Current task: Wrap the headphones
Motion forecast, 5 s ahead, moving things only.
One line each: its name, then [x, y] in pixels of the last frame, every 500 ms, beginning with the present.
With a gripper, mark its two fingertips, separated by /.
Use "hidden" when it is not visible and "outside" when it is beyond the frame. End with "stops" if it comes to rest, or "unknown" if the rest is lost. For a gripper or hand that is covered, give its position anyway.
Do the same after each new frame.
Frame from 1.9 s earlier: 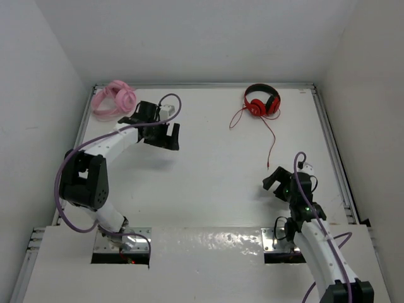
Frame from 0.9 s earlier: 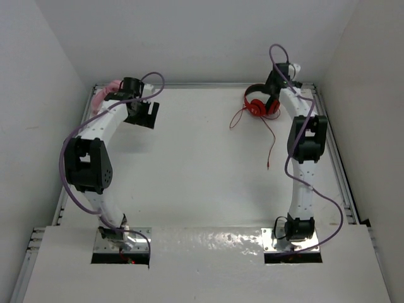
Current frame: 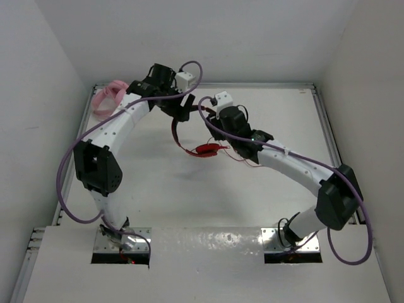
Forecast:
red headphones: [199, 133] [199, 140] [199, 135] [196, 137] [180, 102] [176, 74] [174, 64] [176, 90] [187, 129] [190, 126] [190, 113]
robot's left gripper: [175, 110]/[189, 119] [182, 128]/[184, 129] [176, 119]/[186, 125] [177, 125]/[179, 126] [159, 99]/[160, 100] [152, 81]/[154, 80] [152, 74]/[154, 73] [156, 100]/[158, 100] [170, 125]/[171, 126] [177, 114]/[178, 116] [174, 109]/[176, 110]
robot's right gripper: [215, 126]/[223, 123] [214, 132]/[222, 129] [217, 129]/[225, 125] [206, 129]/[227, 119] [222, 132]/[239, 118] [198, 124]/[214, 116] [198, 133]/[198, 133] [143, 151]/[143, 150] [213, 104]/[213, 104] [221, 92]/[221, 92] [206, 87]/[206, 87]

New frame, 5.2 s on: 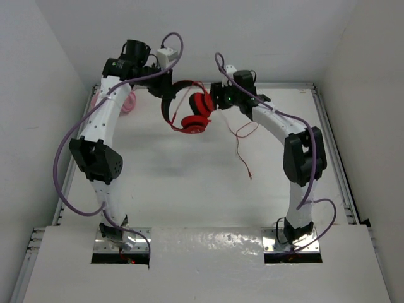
red headphones: [189, 107] [193, 85] [193, 70] [193, 63] [186, 51] [177, 66] [172, 78] [184, 74] [182, 85] [184, 90] [189, 124]
robot's left gripper: [175, 96]/[176, 97] [180, 74]/[182, 74] [178, 62]/[179, 63] [179, 58]/[180, 58] [160, 50]/[162, 50] [145, 74]/[147, 75] [150, 72]/[152, 72] [164, 71]/[167, 71] [164, 83]/[166, 83] [167, 85]/[169, 86] [177, 108]/[179, 109]
robot's right gripper: [205, 105]/[214, 103] [194, 128]/[204, 124] [208, 138]/[218, 131] [216, 142]/[219, 141] [193, 170]/[193, 170] [191, 141]/[191, 140] [198, 114]/[198, 114] [177, 118]/[177, 117] [176, 95]/[176, 95] [183, 84]/[183, 83] [261, 21]/[261, 21]

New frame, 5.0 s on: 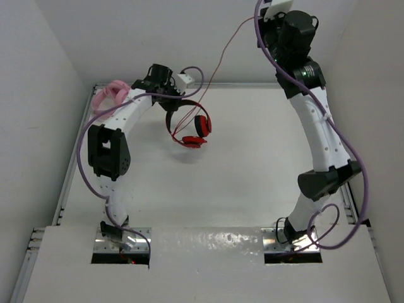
red headphones: [189, 124] [192, 134] [205, 104] [192, 51] [178, 71] [186, 107] [199, 107] [205, 105] [208, 104] [208, 90] [201, 99]
robot's left gripper: [177, 108]/[179, 110] [185, 115]/[186, 117] [194, 88]/[195, 89] [177, 50]/[178, 50] [154, 69]/[157, 69] [171, 95]/[172, 97] [190, 92]/[191, 94] [193, 88]/[194, 90] [196, 87]/[198, 89] [191, 81]/[193, 82] [179, 84]/[181, 85]
robot's right gripper: [261, 21]/[261, 21] [290, 33]/[290, 33] [267, 87]/[267, 87] [212, 131]/[212, 131] [177, 131]/[177, 131] [206, 97]/[207, 97] [222, 79]/[222, 79] [227, 85]/[229, 84] [226, 107]/[228, 106] [232, 106]/[232, 106] [225, 116]/[225, 116]

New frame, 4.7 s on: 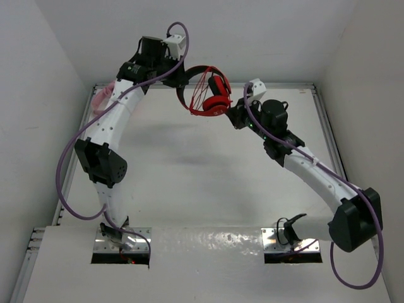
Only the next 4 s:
red headphones: [205, 91] [198, 105] [195, 117] [192, 123] [166, 125] [119, 134] [113, 143] [114, 146] [114, 146]
robot's left gripper: [186, 81]/[188, 82] [178, 86]/[180, 87] [182, 96]/[184, 98] [186, 108]/[188, 109] [142, 114]/[144, 115] [97, 136]/[99, 136] [91, 145]/[94, 145] [76, 147]/[93, 143] [59, 154]/[84, 149]
robot's right gripper: [226, 110]/[226, 109] [221, 116]/[222, 116] [211, 87]/[211, 87] [222, 101]/[222, 101] [239, 114]/[241, 113] [236, 125]/[238, 124] [232, 125]/[235, 124] [229, 128]/[238, 125] [245, 159]/[267, 156]

